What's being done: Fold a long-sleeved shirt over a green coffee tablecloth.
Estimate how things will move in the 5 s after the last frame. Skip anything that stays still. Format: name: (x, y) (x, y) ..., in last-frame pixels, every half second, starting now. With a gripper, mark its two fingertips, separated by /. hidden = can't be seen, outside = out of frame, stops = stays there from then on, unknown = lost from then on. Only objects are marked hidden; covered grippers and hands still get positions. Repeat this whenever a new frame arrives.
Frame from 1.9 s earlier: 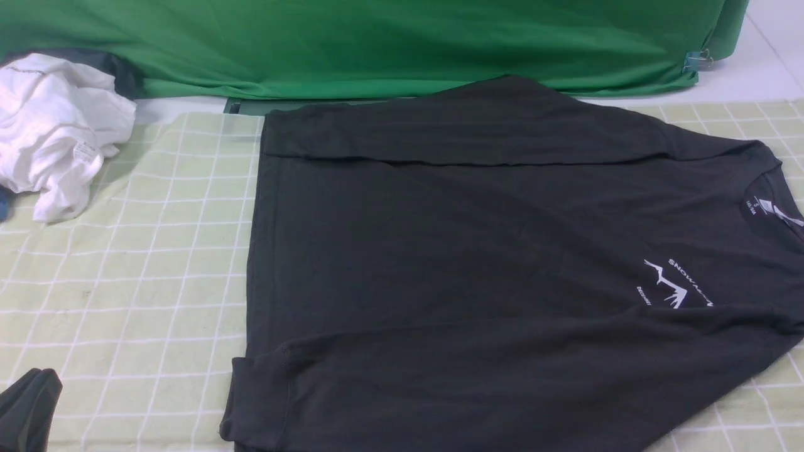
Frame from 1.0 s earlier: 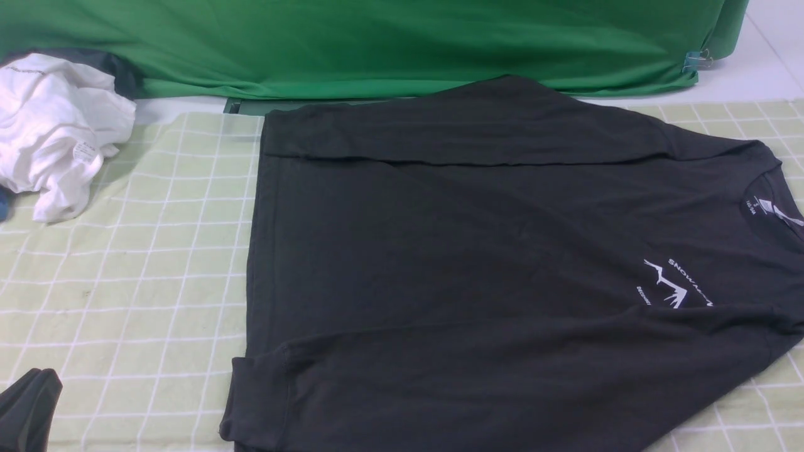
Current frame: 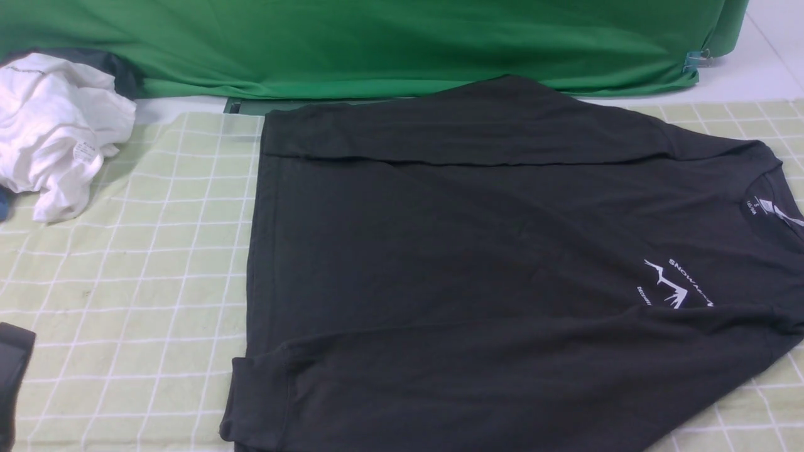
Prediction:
robot's left gripper: (19, 339)/(20, 338) outside (177, 319)/(181, 318) (205, 358)/(234, 350) (237, 357)/(276, 355) (229, 377)/(260, 376) (242, 299)/(244, 299) (285, 141)/(287, 141) (269, 174)/(288, 167) (289, 171)/(311, 153) (297, 150)/(311, 132)

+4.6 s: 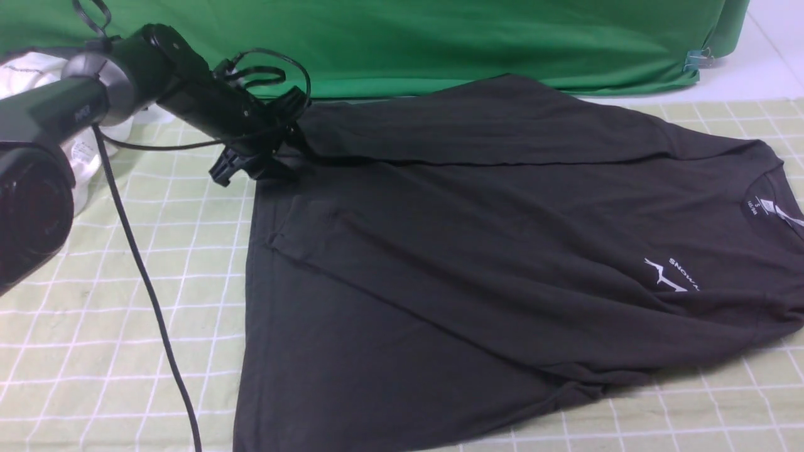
black long-sleeved shirt: (500, 257) (499, 256) (499, 255) (499, 258) (500, 262) (500, 265) (500, 265) (500, 265) (500, 265) (500, 266) (500, 298)
robot's left gripper: (295, 172)/(314, 155) (300, 155)/(312, 138) (307, 98)/(308, 97) (316, 173)/(318, 172) (280, 251)/(304, 245) (186, 370)/(251, 366) (245, 443)/(285, 435) (261, 424)/(263, 424) (222, 417)/(224, 416) (227, 415)/(229, 415) (210, 432)/(212, 431)
robot's right gripper: outside outside outside outside outside outside outside (711, 373)/(737, 356) (638, 430)/(656, 392) (608, 399)/(617, 378) outside

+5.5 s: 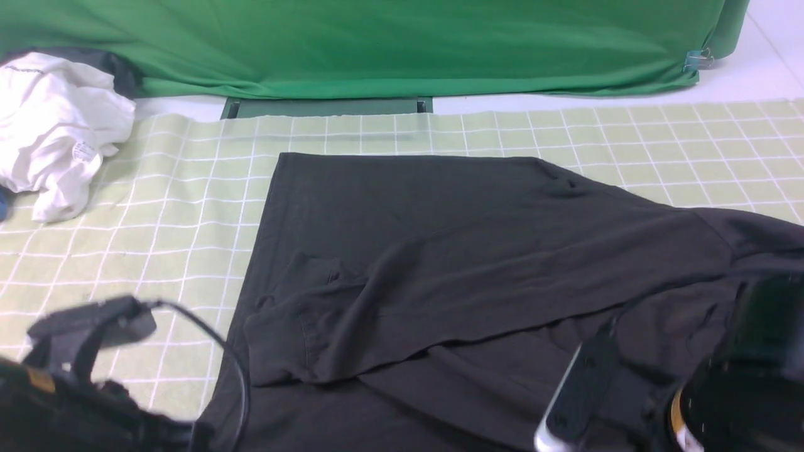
black long-sleeved shirt: (503, 321) (510, 289) (518, 256) (513, 245) (507, 235) stops
robot's left gripper: outside (239, 295)/(241, 295) (273, 178)/(275, 178) (279, 165)/(281, 164) (266, 161)/(270, 157) (253, 71)/(284, 50) (273, 124)/(275, 123) (286, 166)/(287, 166) (286, 184)/(287, 183) stops
robot's right gripper: outside (625, 307)/(627, 304) (594, 212)/(596, 211) (581, 154)/(583, 152) (547, 161)/(564, 149) (566, 93)/(578, 86) (519, 181)/(519, 180) (528, 96)/(529, 96) (790, 52)/(791, 52) outside outside

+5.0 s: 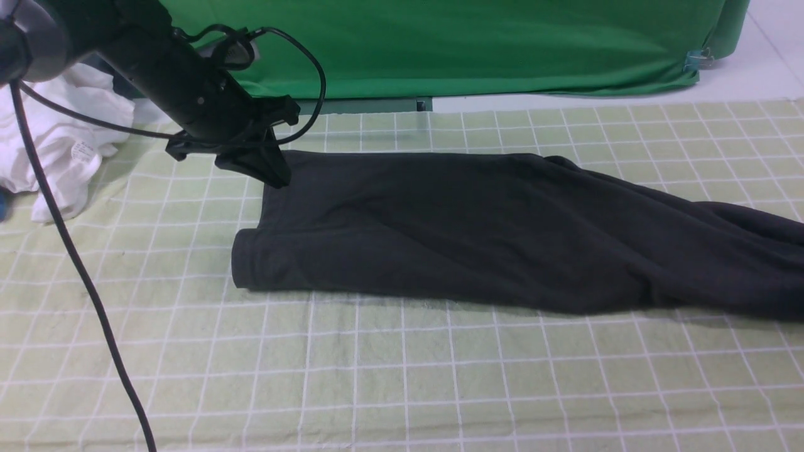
black long-sleeved shirt: (509, 235) (513, 232) (515, 233) (525, 232) (535, 231) (537, 230) (540, 217) (521, 222) (486, 227) (446, 231) (430, 232)
robot's left gripper: (283, 179)/(284, 178) (285, 174)/(286, 174) (283, 175)/(284, 175) (276, 167)/(277, 167) (287, 136)/(289, 136) (295, 313)/(296, 313) (305, 211)/(307, 211) (283, 295)/(285, 295) (214, 216)/(216, 216) (208, 216)/(209, 215) (233, 247)/(236, 247)
robot's right gripper: outside outside outside outside outside outside outside (729, 110)/(734, 110) (445, 104)/(451, 104) (302, 189)/(346, 184) (558, 211)/(585, 202)

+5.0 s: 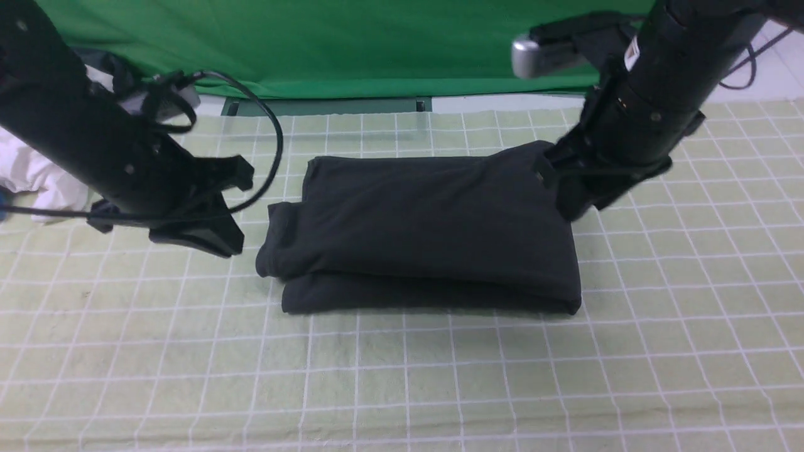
black long-sleeved shirt: (430, 232) (431, 235) (437, 249) (437, 295) (436, 319) (442, 315) (439, 314) (436, 315) stops
robot's left gripper: (233, 247)/(236, 247) (270, 300)/(304, 293) (311, 299)/(314, 298) (305, 413)/(308, 412) (282, 438)/(301, 434) (268, 397)/(300, 395) (238, 293)/(241, 293) (249, 365)/(280, 363) (228, 307)/(288, 302) (248, 285)/(249, 285) (243, 271)/(245, 271)
robot's right gripper: (558, 211)/(585, 202) (544, 311)/(589, 294) (552, 301)/(559, 298) (599, 377)/(606, 374) (640, 442)/(673, 423) (678, 379)/(698, 366) outside outside outside outside outside

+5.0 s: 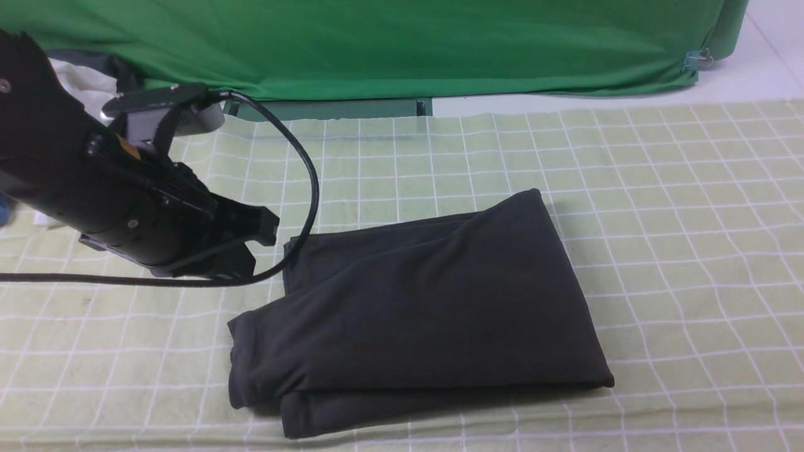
robot's left gripper: (243, 271)/(245, 271) (243, 271)/(244, 271) (243, 271)/(244, 271) (243, 270)/(244, 270) (247, 250)/(248, 250) (184, 248)/(186, 248) (67, 292)/(69, 292) (14, 291)/(16, 291) (61, 365)/(63, 365) (83, 382)/(85, 383) (87, 386)/(89, 386)

